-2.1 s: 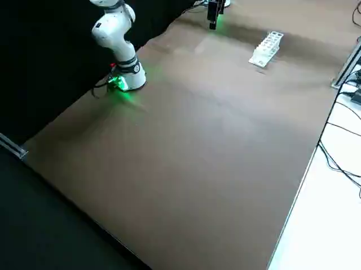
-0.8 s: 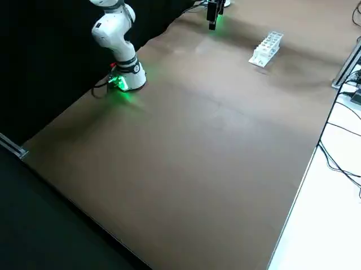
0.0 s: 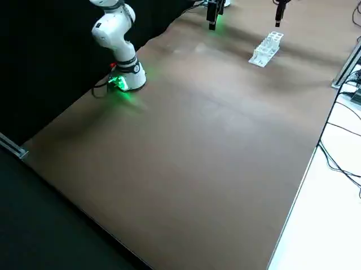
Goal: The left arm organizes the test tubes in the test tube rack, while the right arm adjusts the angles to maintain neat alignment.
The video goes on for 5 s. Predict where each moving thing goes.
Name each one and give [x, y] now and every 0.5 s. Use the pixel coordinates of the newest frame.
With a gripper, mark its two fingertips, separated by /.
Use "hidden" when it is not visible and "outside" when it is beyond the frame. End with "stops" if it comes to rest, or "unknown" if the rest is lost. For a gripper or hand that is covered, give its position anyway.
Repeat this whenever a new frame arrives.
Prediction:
right gripper: [278, 26]/[278, 25] [274, 31]/[276, 28] [271, 35]/[273, 31] [268, 39]/[271, 33] stops

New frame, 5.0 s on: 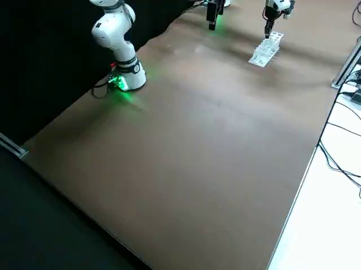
clear test tube: [265, 44] [265, 44] [265, 44] [266, 44] [266, 43] [267, 43] [267, 42] [267, 42] [268, 39] [270, 35] [272, 31]
right gripper: [267, 38]/[269, 34] [267, 38]/[269, 35] [267, 38]/[269, 35] [267, 38]/[269, 36] [268, 37]/[269, 35] [269, 36]/[270, 35] [269, 36]/[270, 35] [269, 36]/[270, 34] [270, 34]/[271, 32] [271, 29]/[273, 27] [273, 25]/[274, 23]

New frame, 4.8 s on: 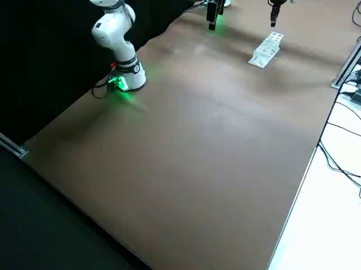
clear test tube: [271, 33] [273, 29] [275, 25] [277, 25] [278, 27] [279, 28] [278, 29] [277, 30] [276, 30] [275, 33] [274, 36]
right gripper: [272, 26]/[274, 25] [275, 23]/[276, 21] [277, 19]/[278, 17] [279, 19]/[280, 17] [280, 21]/[282, 19] [281, 22]/[282, 21] [280, 23]/[281, 22] [279, 24]/[279, 22] [278, 25]/[279, 23] [280, 23]/[282, 19] [281, 22]/[285, 15]

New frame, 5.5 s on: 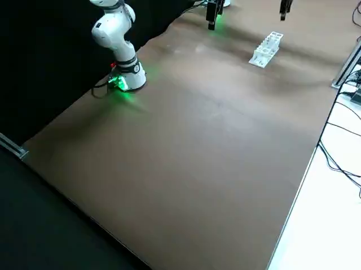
left gripper: [212, 29]/[220, 13] [223, 30]/[230, 21] [235, 30]/[240, 27] [249, 30]/[252, 28] [263, 31]/[264, 30] [272, 34]/[273, 33] [279, 36]/[280, 35] stops

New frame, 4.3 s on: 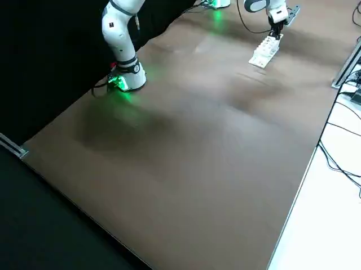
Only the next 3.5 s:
left gripper: [278, 39]/[279, 38] [276, 38]/[278, 37] [279, 36]/[280, 35] [275, 31]/[276, 30] [266, 24]/[268, 23] [254, 24]/[256, 22] [239, 28]/[242, 25] [224, 32]/[228, 28]

